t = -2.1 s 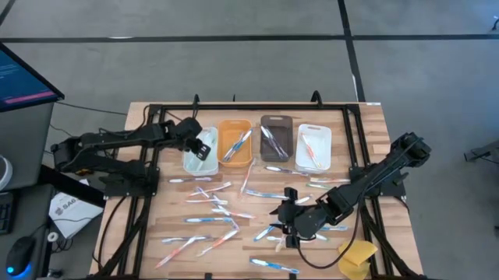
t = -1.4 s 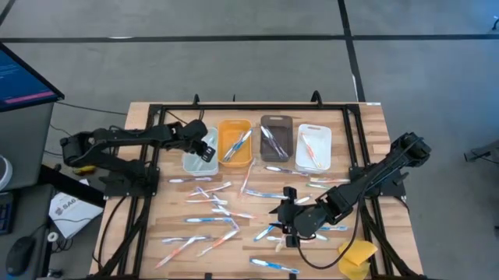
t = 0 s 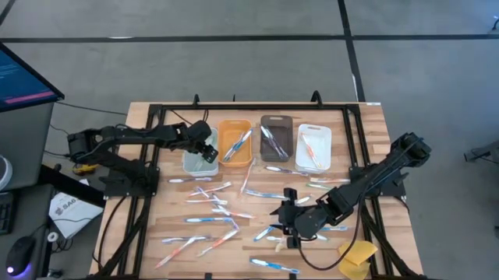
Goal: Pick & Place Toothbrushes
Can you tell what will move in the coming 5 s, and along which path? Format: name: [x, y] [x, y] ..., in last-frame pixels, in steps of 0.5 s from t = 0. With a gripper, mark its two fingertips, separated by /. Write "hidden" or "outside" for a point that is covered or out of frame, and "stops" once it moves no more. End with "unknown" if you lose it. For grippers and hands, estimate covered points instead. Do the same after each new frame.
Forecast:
robot's left gripper: [205, 145]/[212, 151] [206, 139]/[213, 145] [221, 147]/[225, 155] [232, 174]/[232, 183] [232, 186]/[232, 195] [227, 204]/[226, 214] stops
robot's right gripper: [271, 225]/[270, 215] [272, 225]/[272, 215] [274, 213]/[275, 203] [275, 206]/[276, 195] [268, 203]/[270, 192] [262, 199]/[264, 190] [263, 200]/[264, 190] [261, 200]/[262, 191] [258, 199]/[259, 191] [258, 196]/[258, 195] [258, 197]/[258, 196]

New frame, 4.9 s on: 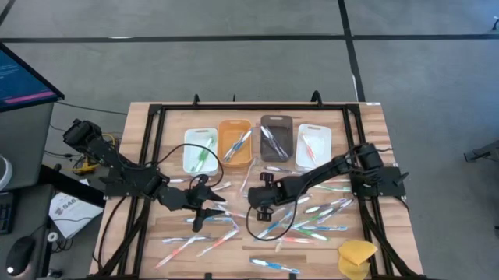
blue toothbrush: [265, 196] [266, 198] [267, 207] [251, 218] [237, 221] [222, 223] [219, 220] [218, 219] [217, 215] [222, 209] [228, 206]
robot's left gripper: [226, 201]/[225, 211] [226, 201]/[225, 211] [226, 201]/[225, 211] [233, 196]/[232, 207] [242, 211]/[240, 223] [240, 213]/[237, 226] [240, 212]/[237, 224] [240, 209]/[238, 220] [239, 214]/[239, 215] [241, 212]/[241, 213] [244, 208]/[244, 209]
robot's right gripper: [257, 197]/[257, 197] [258, 196]/[258, 196] [253, 207]/[253, 207] [242, 219]/[242, 219] [228, 230]/[228, 230] [216, 228]/[216, 228] [212, 222]/[212, 222] [212, 221]/[212, 221] [212, 217]/[213, 212] [227, 217]/[231, 205] [256, 225]/[262, 218]

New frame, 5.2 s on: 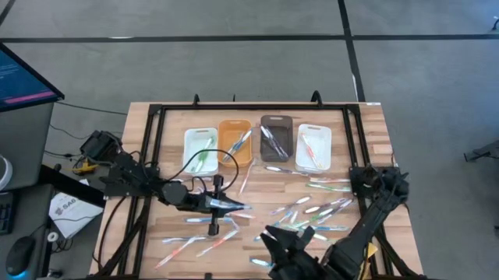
blue toothbrush: [231, 205] [225, 199] [220, 193] [221, 182] [227, 161] [230, 142] [239, 135] [237, 139] [237, 140] [238, 142] [239, 145]
robot's left gripper: [244, 207]/[244, 208] [239, 202]/[239, 203] [233, 195]/[233, 196] [236, 184]/[236, 185] [237, 169]/[237, 170] [230, 145]/[231, 146] [235, 144]/[236, 145] [231, 145]/[232, 146] [230, 144]/[231, 146] [231, 146]/[233, 150] [232, 137]/[236, 144]
robot's right gripper: [261, 233]/[266, 226] [298, 204]/[301, 199] [319, 179]/[321, 175] [323, 171]/[324, 169] [320, 175]/[321, 173] stops

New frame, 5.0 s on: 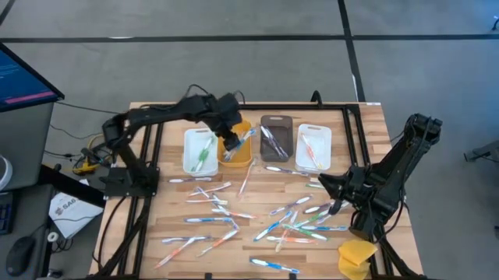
robot's left gripper: [232, 137]/[236, 144] [240, 128]/[242, 137] [243, 134]/[244, 142] [244, 145]/[245, 153] [245, 178]/[244, 187] [237, 216]/[234, 227] [232, 239]/[226, 251] [226, 257]/[218, 269] stops
robot's right gripper: [319, 178]/[320, 175] [318, 178]/[320, 175] [313, 173]/[317, 168] [305, 178]/[312, 168] [304, 196]/[307, 185] [300, 203]/[301, 192] [314, 190]/[316, 180] [316, 187]/[319, 179] [315, 191]/[317, 183] [309, 205]/[309, 198] [307, 222]/[306, 215]

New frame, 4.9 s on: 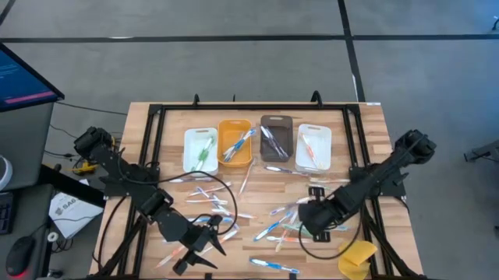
green toothbrush: [306, 232] [306, 232] [306, 232] [306, 232] [306, 232] [305, 232] [305, 232] [299, 235] [282, 242] [262, 234] [248, 222]
robot's left gripper: [226, 256]/[218, 268] [226, 256]/[218, 267] [226, 256]/[218, 268] [226, 256]/[218, 268] [226, 255]/[218, 267] [226, 255]/[218, 267] [226, 256]/[218, 268] [226, 255]/[219, 267] [236, 231]/[233, 244] [243, 211]/[242, 223] [246, 209]/[245, 222]
robot's right gripper: [308, 221]/[308, 214] [307, 225]/[306, 215] [307, 229]/[306, 218] [302, 226]/[302, 219] [303, 225]/[302, 221] [303, 222]/[302, 222] [305, 221]/[305, 221] [301, 226]/[301, 226] [280, 242]/[280, 242] [255, 237]/[255, 237] [243, 216]/[243, 216]

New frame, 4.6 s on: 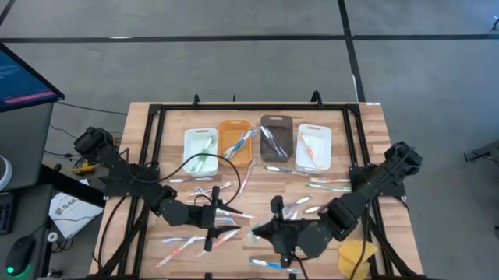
green toothbrush: [256, 230] [245, 219] [242, 216] [242, 215] [242, 213] [235, 207] [213, 167] [203, 145] [201, 145] [202, 148] [202, 150]
robot's left gripper: [243, 213]/[242, 226] [247, 206]/[246, 219] [250, 206]/[248, 218] [249, 212]/[249, 214] [249, 212]/[249, 214] [240, 209]/[239, 211] [214, 170]/[215, 172] [206, 146]/[206, 147] [204, 142]/[205, 143] [202, 146]/[203, 147] [200, 148]/[202, 149]
robot's right gripper: [252, 231]/[252, 231] [243, 216]/[243, 216] [243, 215]/[243, 215] [243, 215]/[243, 215] [246, 222]/[246, 210] [258, 221]/[258, 207] [264, 217]/[266, 204] [264, 216]/[266, 203] [265, 214]/[267, 202] stops

